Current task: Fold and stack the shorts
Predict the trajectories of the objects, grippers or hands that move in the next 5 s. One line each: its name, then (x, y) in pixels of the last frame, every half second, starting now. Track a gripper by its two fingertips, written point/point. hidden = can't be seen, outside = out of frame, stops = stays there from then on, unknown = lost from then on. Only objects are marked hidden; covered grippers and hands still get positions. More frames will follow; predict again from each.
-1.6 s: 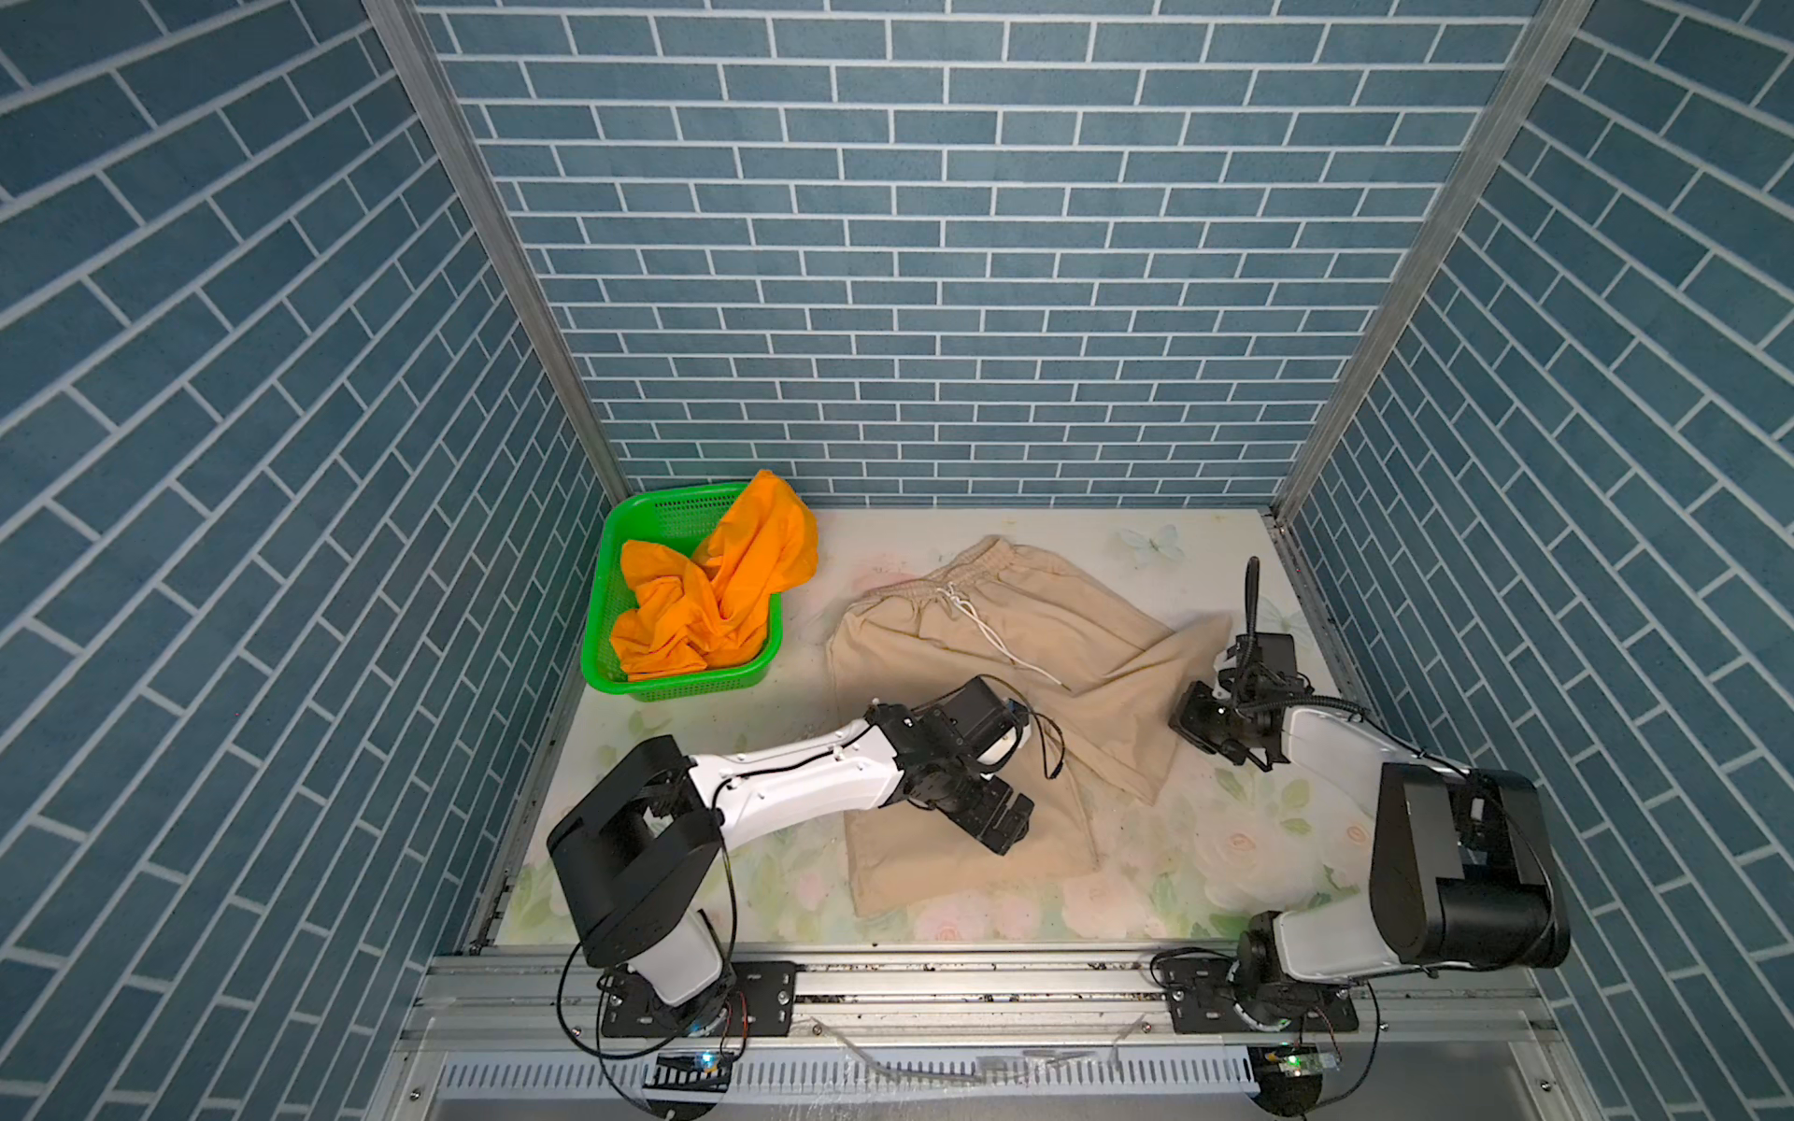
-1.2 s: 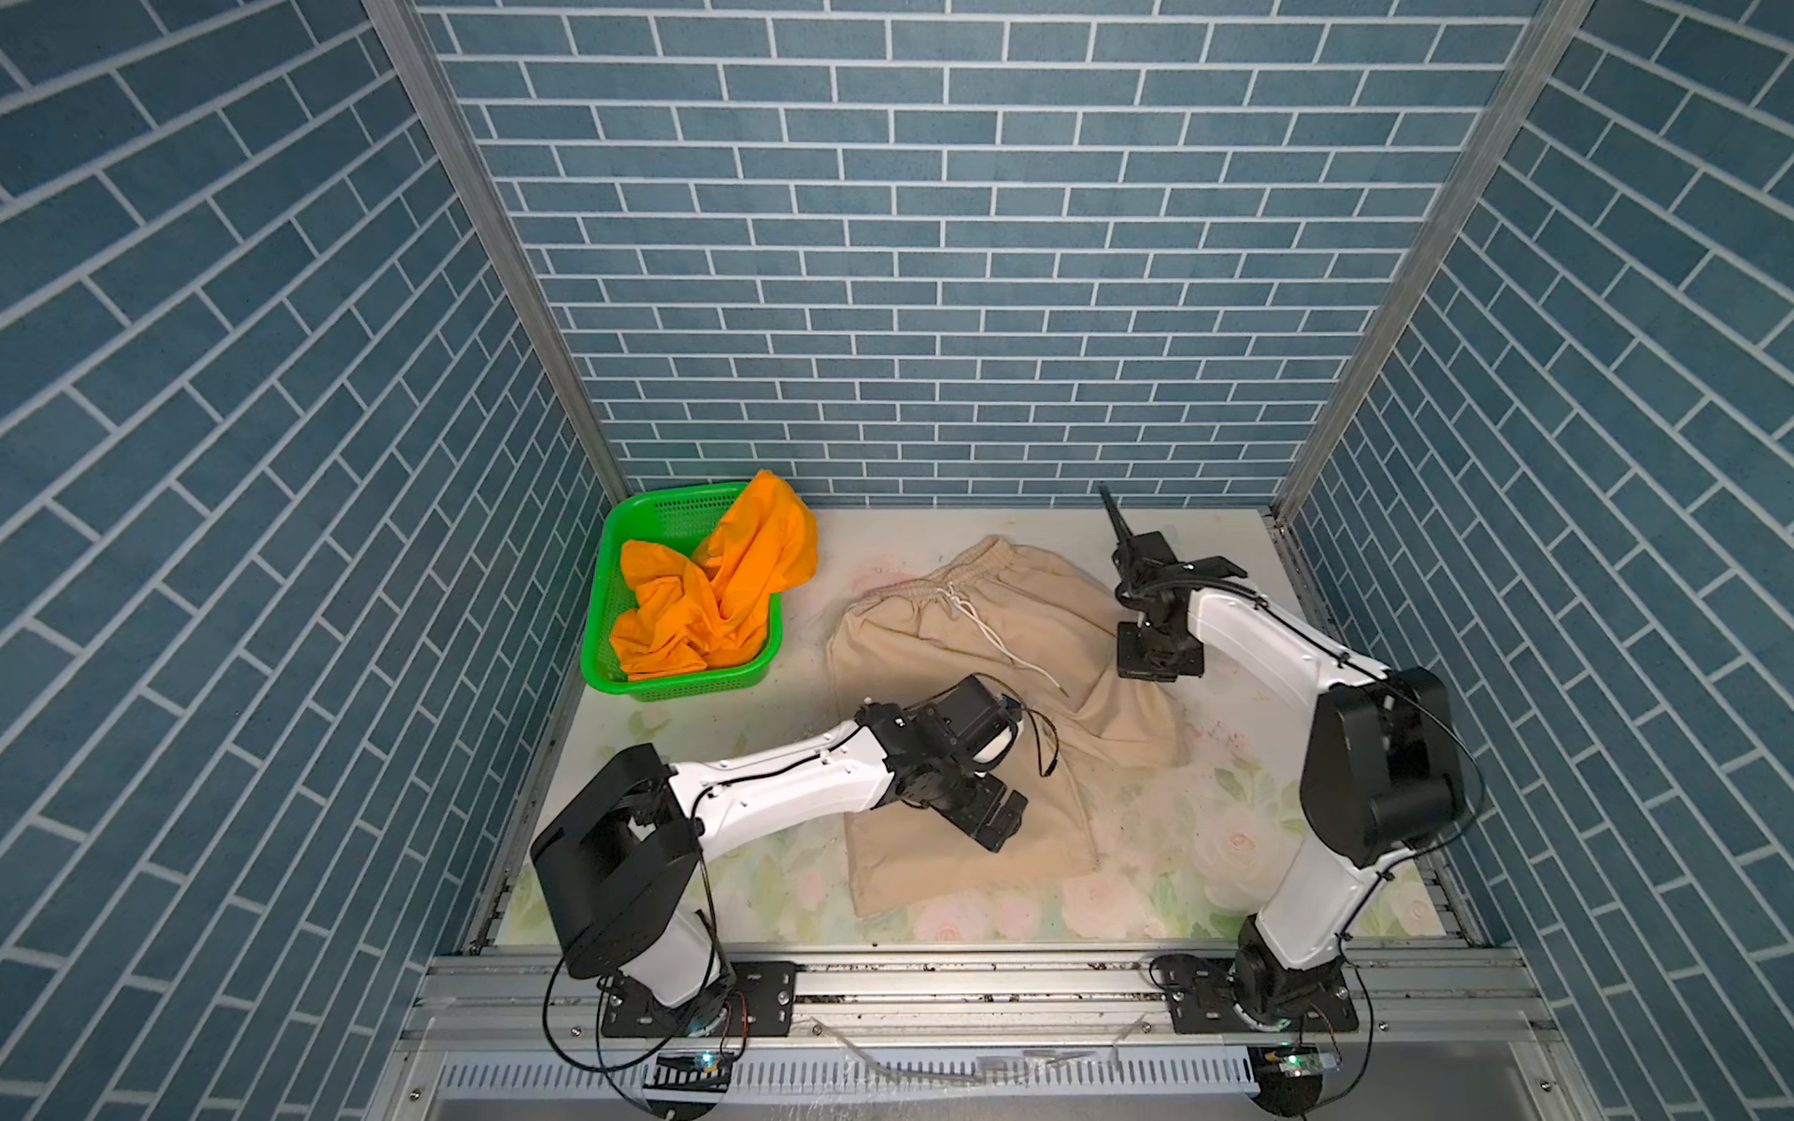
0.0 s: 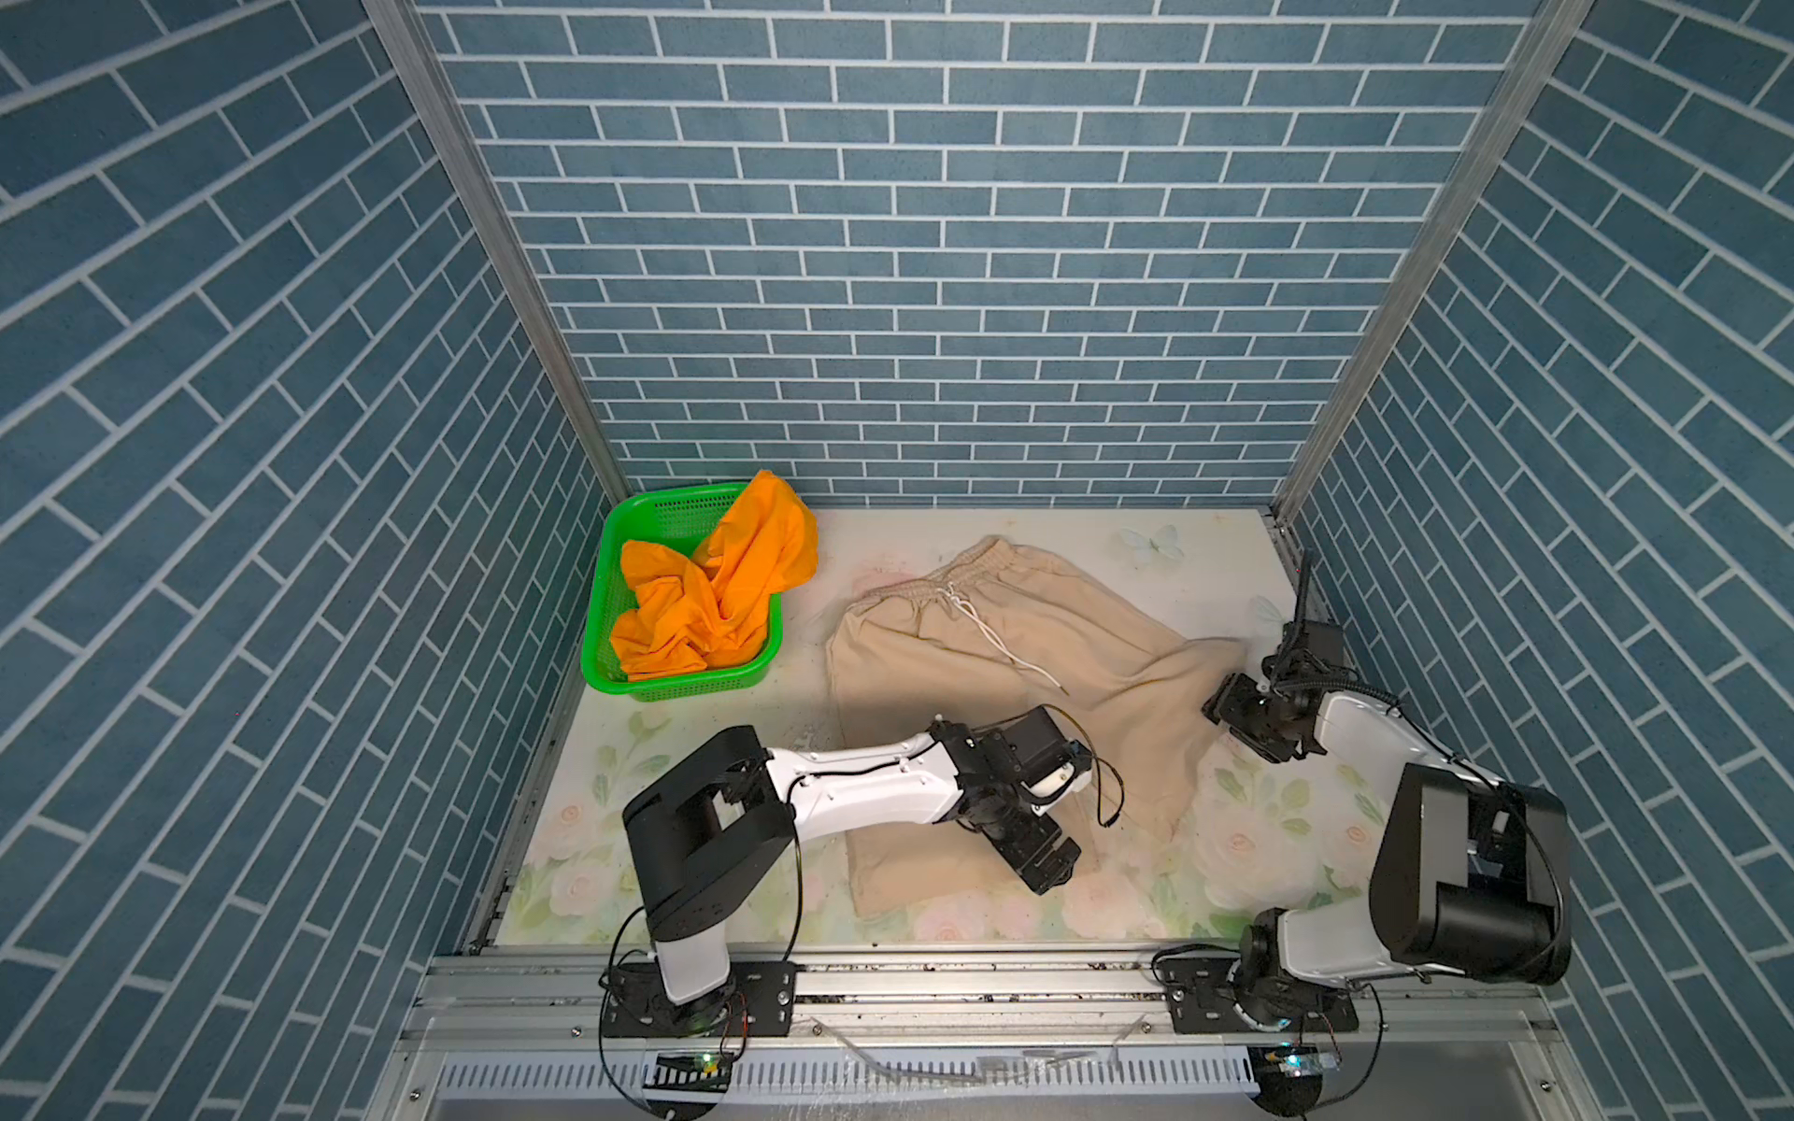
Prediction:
beige shorts: (1012, 717) (1016, 715) (1051, 729) (1051, 729) (1051, 729) (1052, 728) (1056, 721) (1062, 709) (1053, 699) (1019, 661) (1010, 658)
robot's left gripper: (1016, 824)/(1066, 879) (1034, 841)/(1068, 882) (1151, 811)/(1170, 830) (963, 596)/(1029, 618) (772, 604)/(842, 598) (756, 611)/(826, 602) (840, 625)/(902, 619) (863, 631)/(918, 624) (900, 621)/(901, 621) (820, 566)/(822, 566) (799, 592)/(801, 592)
robot's right gripper: (1205, 708)/(1240, 734) (1220, 688)/(1221, 689) (1236, 620)/(1253, 629) (1177, 609)/(1217, 622) (931, 868)/(969, 831) (938, 930)/(973, 891) (1022, 899)/(1023, 898) (1049, 882)/(1049, 881) (1057, 863)/(1058, 863) (1065, 783)/(1066, 783) (1139, 734)/(1140, 733)

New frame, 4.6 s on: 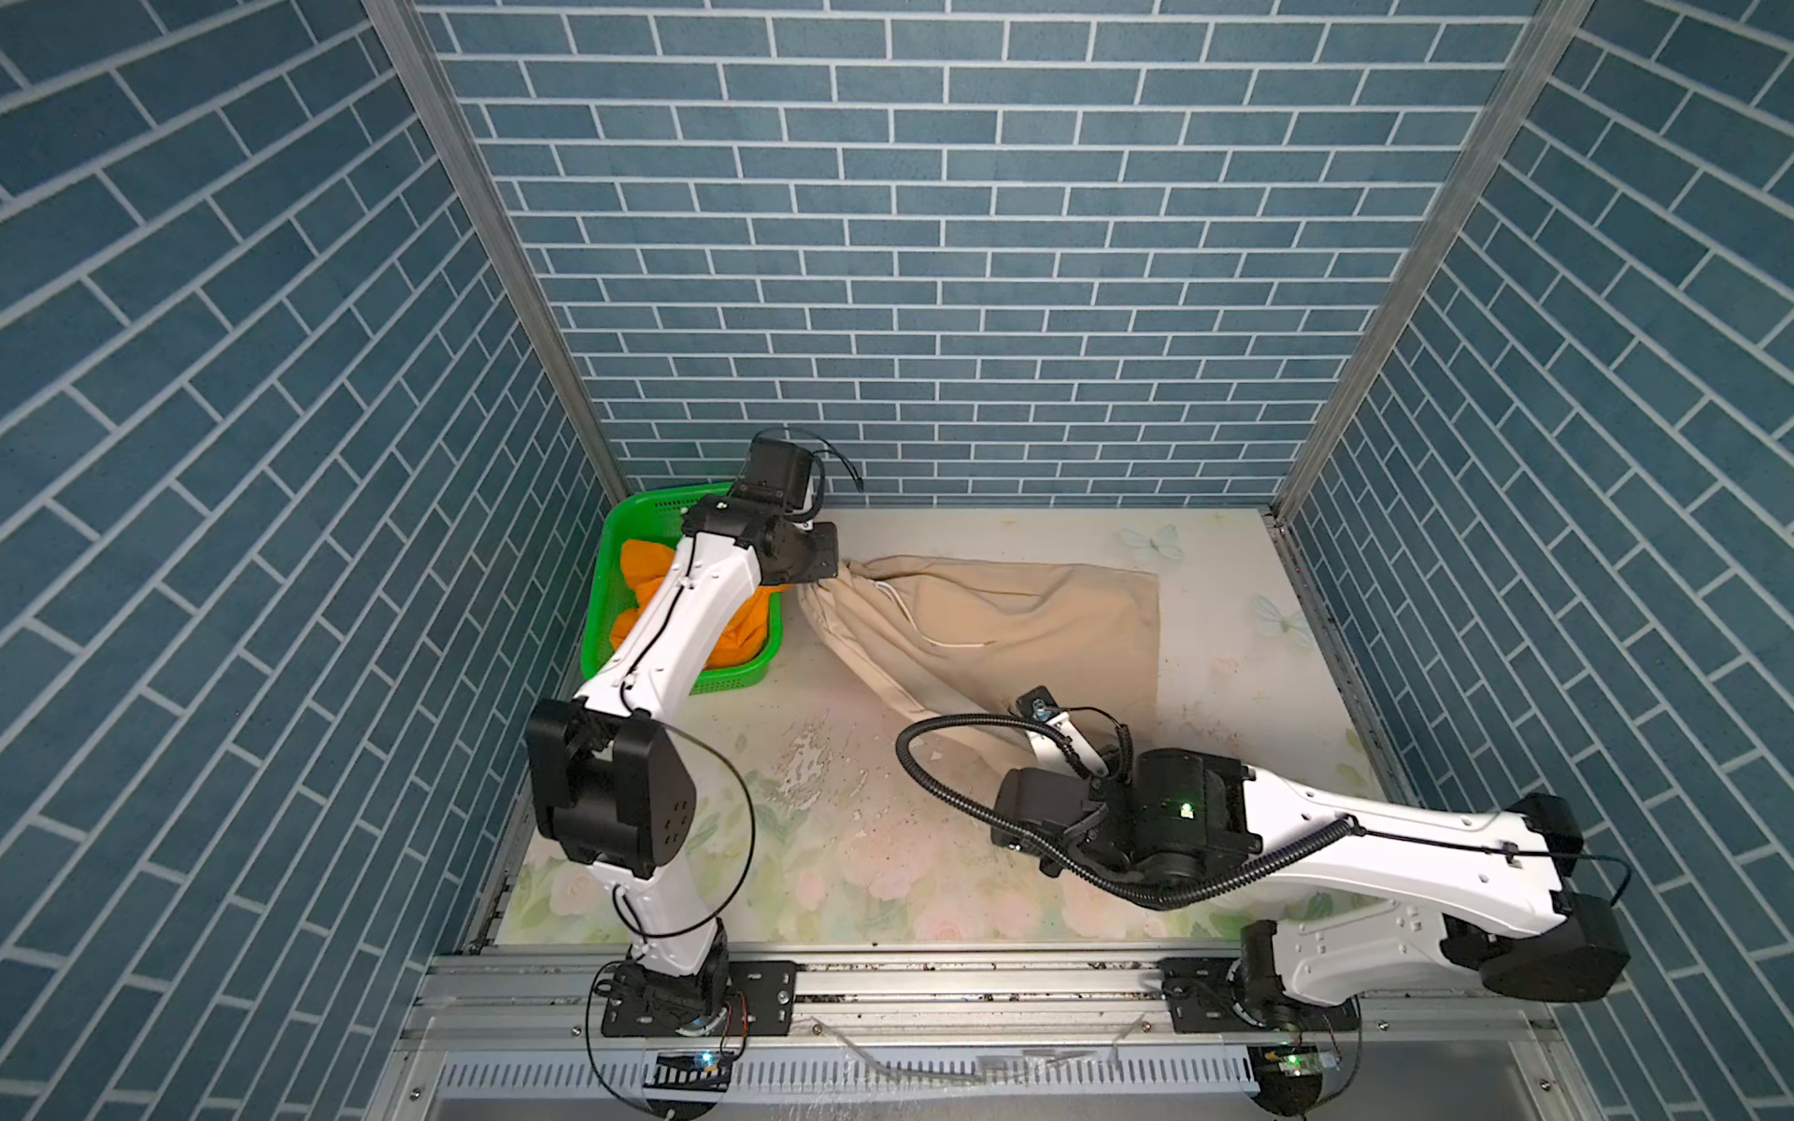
beige shorts: (1015, 656) (1009, 659) (994, 693) (959, 717) (941, 717) (936, 711) (935, 709) (933, 709) (933, 709) (938, 715) (956, 737)
robot's left gripper: (814, 563)/(815, 563) (799, 597)/(800, 597) (759, 689)/(761, 689) (743, 727)/(744, 727) (736, 696)/(737, 696) (757, 660)/(759, 660) (727, 648)/(798, 650) (711, 668)/(788, 657) (711, 711)/(788, 692) (713, 717)/(789, 697) (728, 720)/(800, 699)
robot's right gripper: (1066, 777)/(1067, 777) (1147, 727)/(1149, 726) (1171, 707)/(1172, 706) (1159, 674)/(1160, 674) (1087, 619)/(1088, 619) (1066, 603)/(1066, 603) (1026, 592)/(1059, 574) (1091, 703)/(1134, 698) (1086, 738)/(1125, 736) (1101, 759)/(1103, 759) (1131, 801)/(1167, 813)

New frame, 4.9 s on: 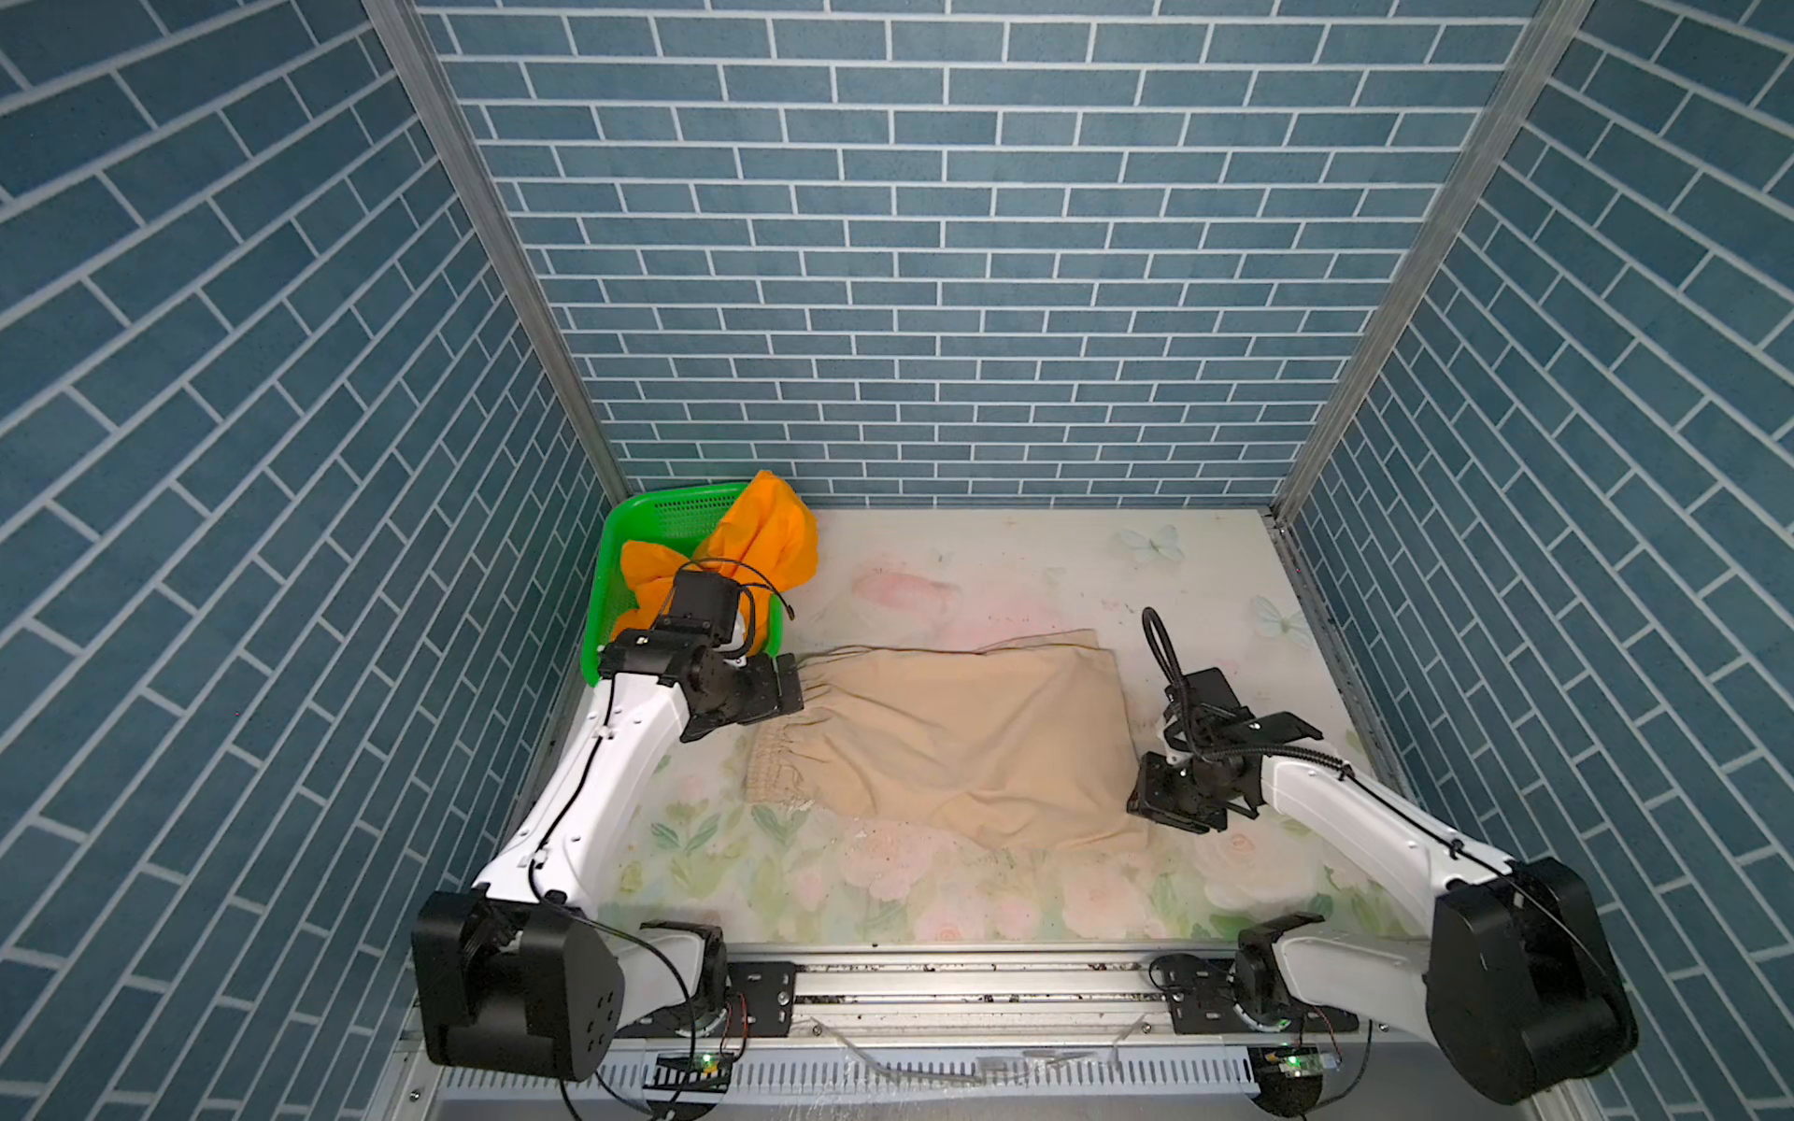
robot's left gripper: (725, 717)/(798, 696) (726, 713)/(792, 687) (748, 717)/(809, 691) (717, 736)/(784, 705) (726, 800)/(789, 758) (753, 795)/(775, 779) (758, 794)/(759, 793) (727, 790)/(773, 760) (746, 731)/(813, 703) (742, 726)/(804, 698) (776, 720)/(779, 718)
robot's right gripper: (1130, 809)/(1155, 817) (1106, 693)/(1141, 699) (1077, 670)/(1102, 673) (1118, 715)/(1151, 724) (1119, 823)/(1145, 835) (1123, 800)/(1124, 800) (1147, 801)/(1148, 802) (1137, 787)/(1174, 797) (1109, 777)/(1155, 793) (1106, 744)/(1147, 760) (1108, 724)/(1108, 724)

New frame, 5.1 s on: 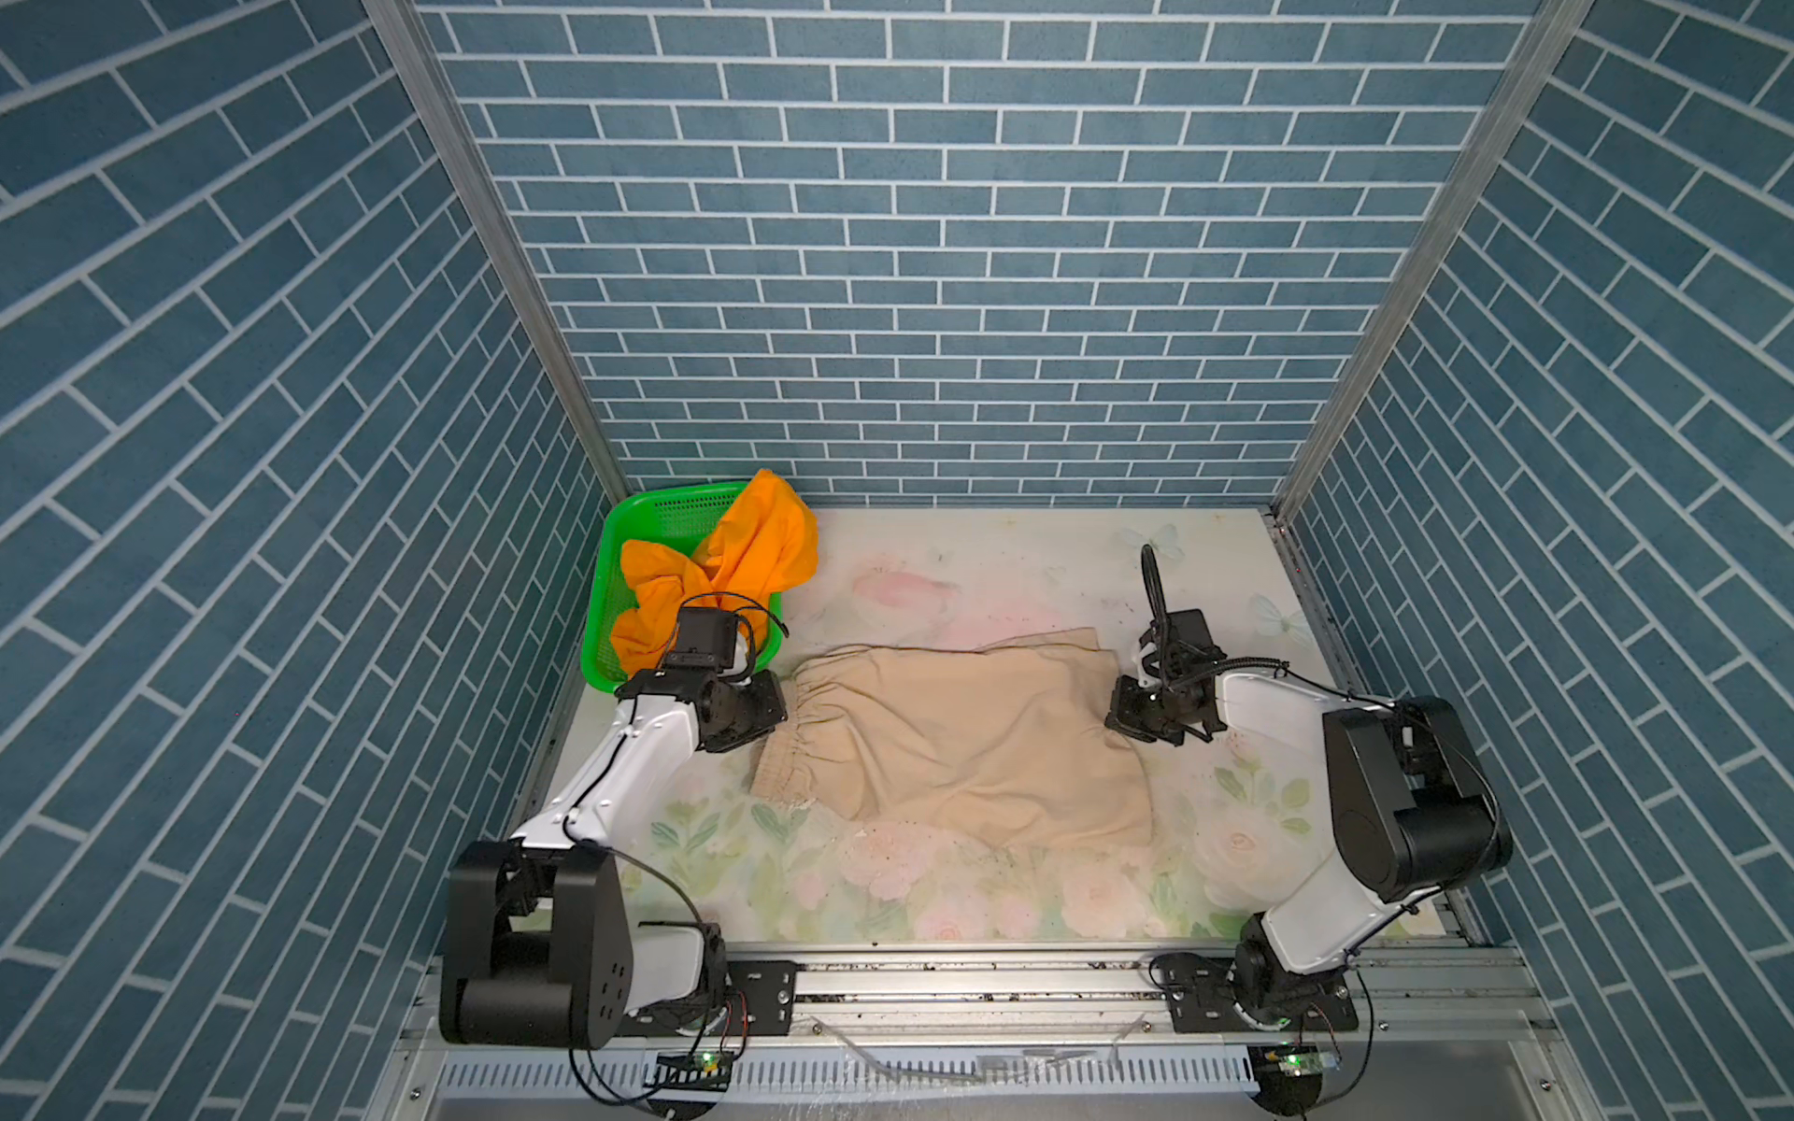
robot's left gripper: (774, 717)/(776, 717) (761, 744)/(762, 743) (738, 792)/(771, 770) (743, 712)/(804, 678) (829, 684)/(884, 665) (815, 653)/(876, 638) (737, 756)/(797, 724) (772, 720)/(777, 717) (720, 746)/(782, 715) (680, 676)/(748, 640) (688, 693)/(755, 656)
robot's right gripper: (1107, 724)/(1109, 725) (1113, 722)/(1114, 723) (1104, 715)/(1125, 722) (1086, 687)/(1119, 693) (1034, 673)/(1062, 676) (1030, 672)/(1058, 675) (1055, 682)/(1085, 686) (1062, 712)/(1094, 720) (1068, 693)/(1101, 701) (978, 756)/(1014, 734) (1022, 810)/(1062, 784)

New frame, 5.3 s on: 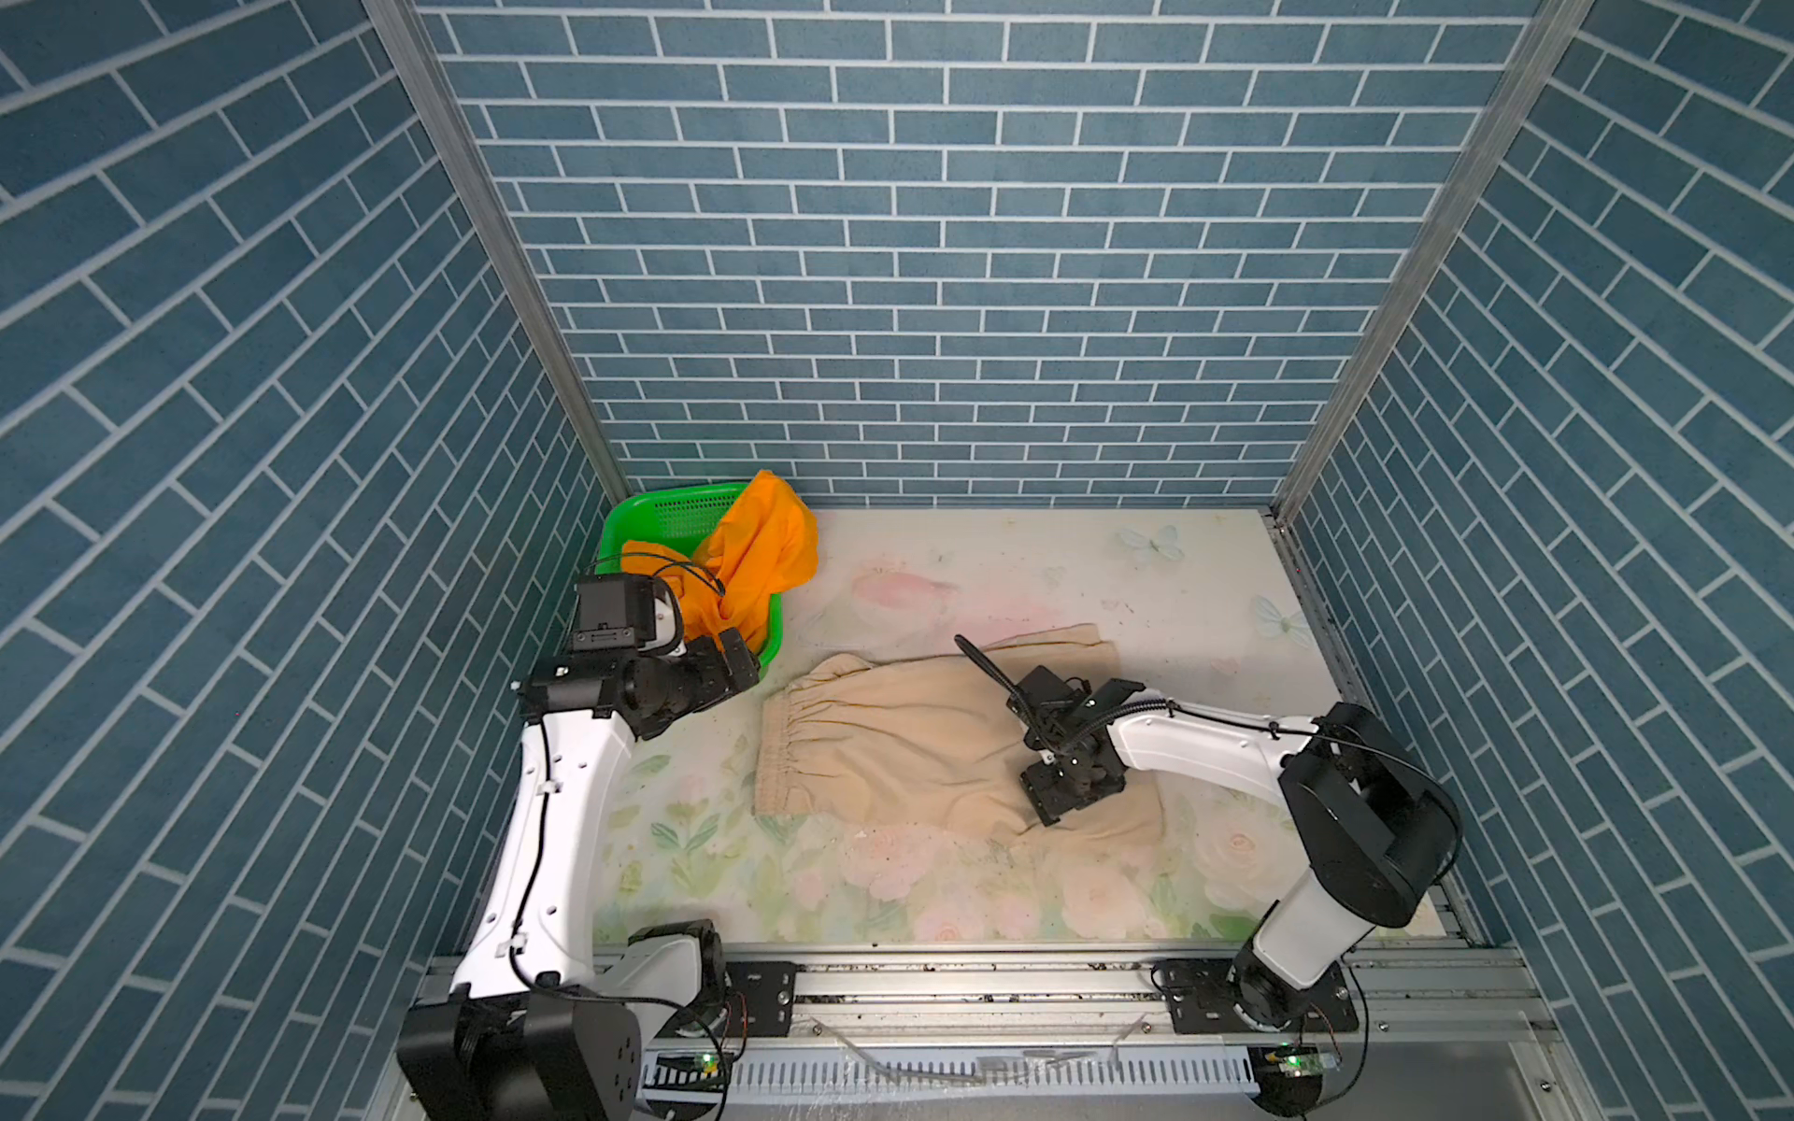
beige shorts: (961, 743) (973, 737) (985, 732) (992, 729) stops
robot's left gripper: (689, 699)/(757, 663) (661, 688)/(732, 652) (636, 708)/(695, 659) (746, 766)/(790, 719) (787, 747)/(827, 708) (807, 731)/(826, 713) (811, 712)/(823, 702) (810, 776)/(827, 760) (786, 808)/(833, 768) (710, 704)/(775, 665) (633, 736)/(692, 683)
robot's right gripper: (1044, 810)/(1087, 789) (1047, 753)/(1091, 729) (847, 797)/(875, 745) (1016, 710)/(1065, 693) (1048, 714)/(1097, 704) (1045, 708)/(1093, 701) (1044, 713)/(1092, 706) (1053, 716)/(1104, 710) (1094, 710)/(1149, 712) (997, 785)/(1036, 747) (846, 897)/(858, 814)

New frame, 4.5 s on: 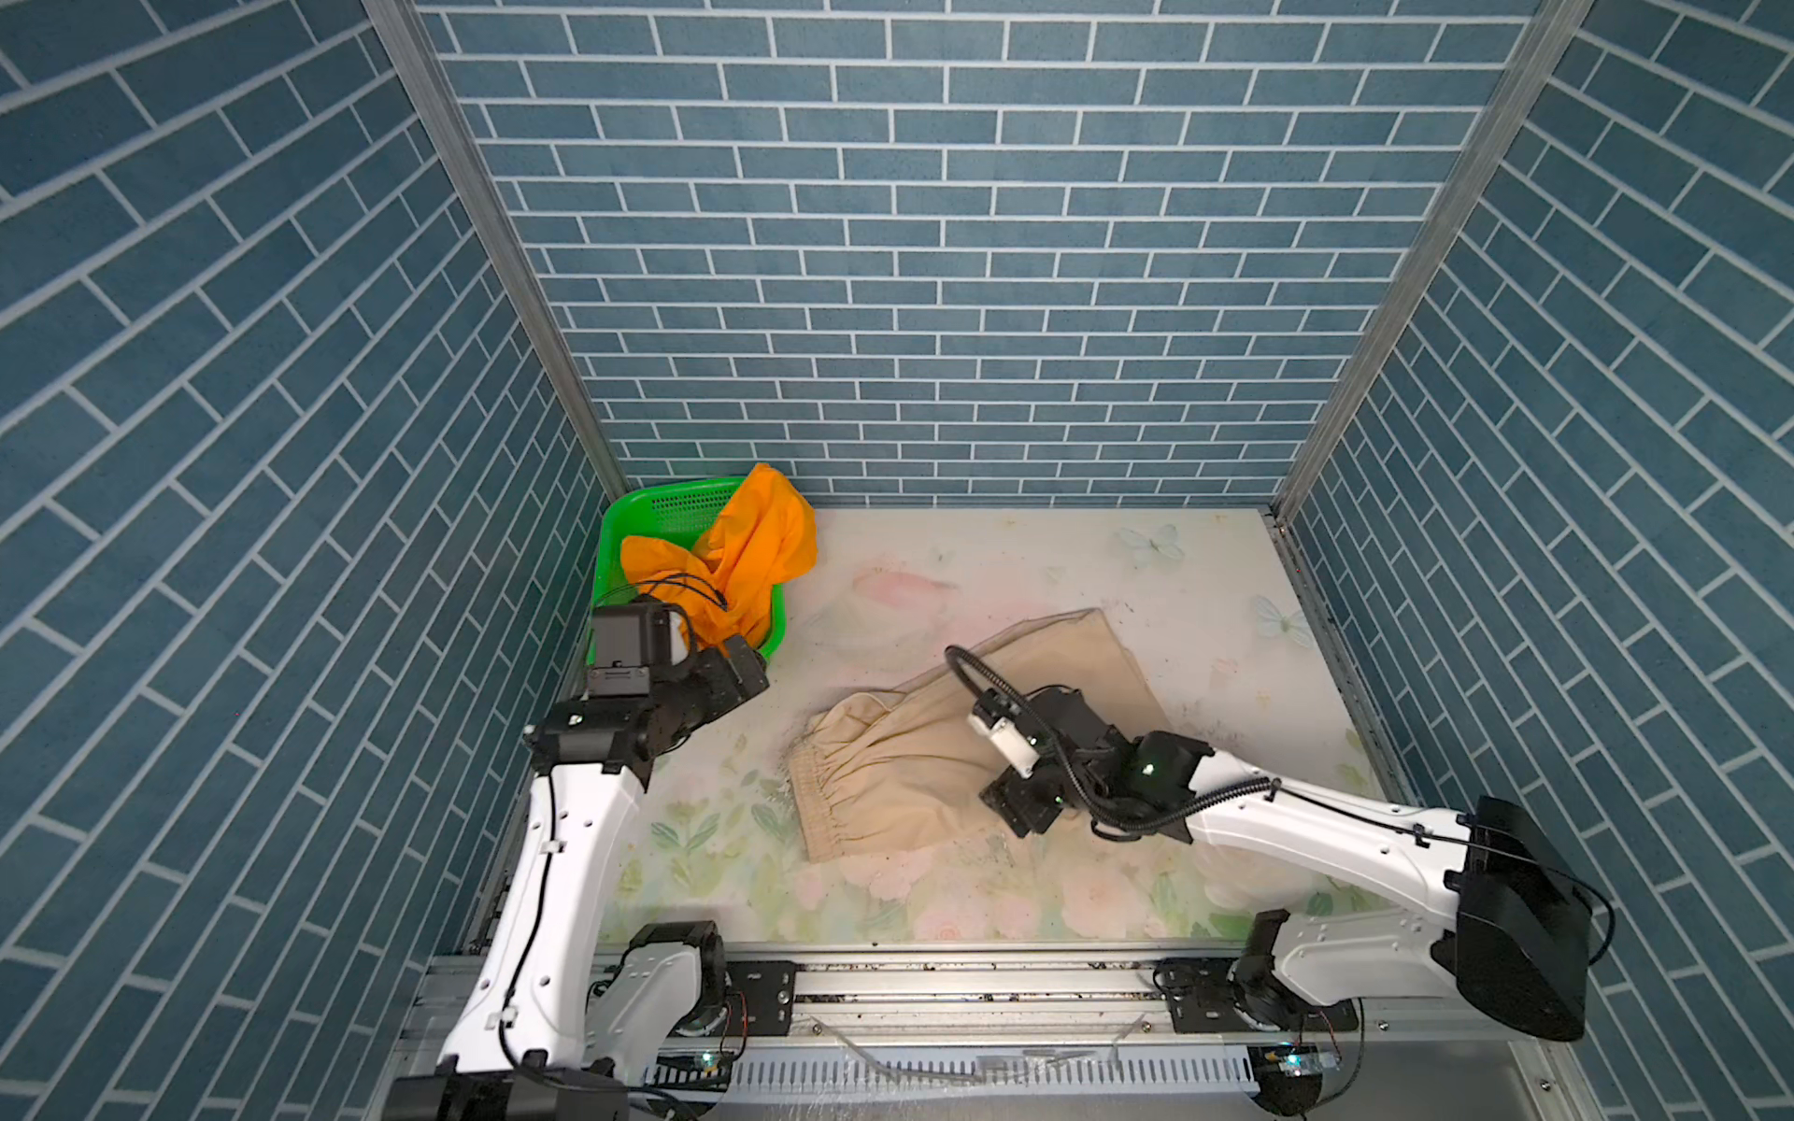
beige shorts: (998, 740) (998, 740) (998, 739) (1001, 734) (1003, 724) (1004, 723) (1004, 723) (993, 727) (960, 737) (941, 749) (967, 754)
robot's left gripper: (697, 703)/(763, 663) (632, 736)/(691, 683) (632, 746)/(686, 691) (646, 747)/(695, 692) (726, 790)/(751, 729) (778, 806)/(800, 747) (802, 798)/(827, 742) (832, 767)/(842, 752) (775, 710)/(778, 708) (825, 681)/(829, 679) (906, 662)/(910, 661)
robot's right gripper: (985, 795)/(1022, 753) (843, 899)/(853, 815) (825, 875)/(824, 804) (828, 828)/(829, 825) (829, 789)/(831, 786) (829, 789)/(830, 786) (825, 791)/(826, 788) (822, 803)/(828, 787) (941, 745)/(965, 715) (1069, 818)/(1076, 814) (1093, 851)/(1093, 851)

